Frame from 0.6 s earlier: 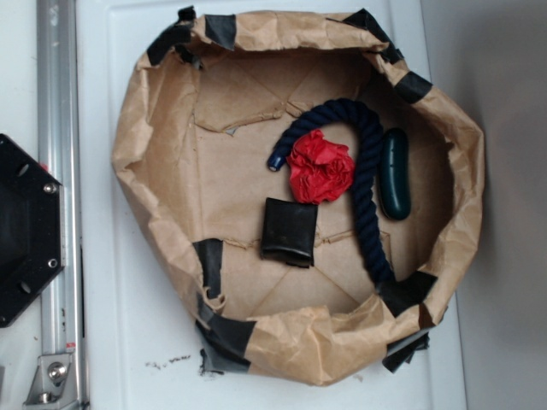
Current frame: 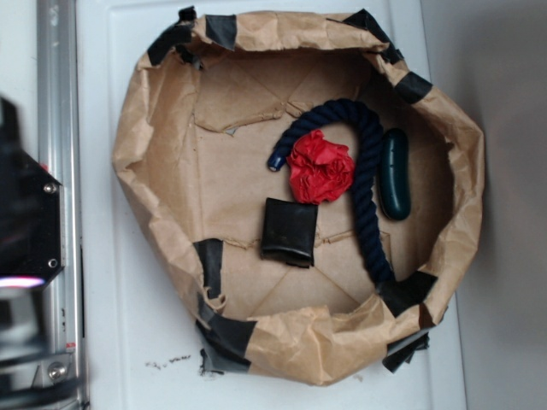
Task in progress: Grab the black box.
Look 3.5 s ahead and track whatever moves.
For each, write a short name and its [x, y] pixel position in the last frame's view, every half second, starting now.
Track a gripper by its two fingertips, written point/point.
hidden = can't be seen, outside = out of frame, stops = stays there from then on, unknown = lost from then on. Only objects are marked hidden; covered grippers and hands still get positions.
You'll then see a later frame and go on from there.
black robot gripper: outside outside [376, 214]/[265, 209] [342, 225]/[234, 218] [355, 231]/[270, 225] [367, 235]/[303, 229] [391, 236]/[325, 230] [410, 237]/[342, 231]

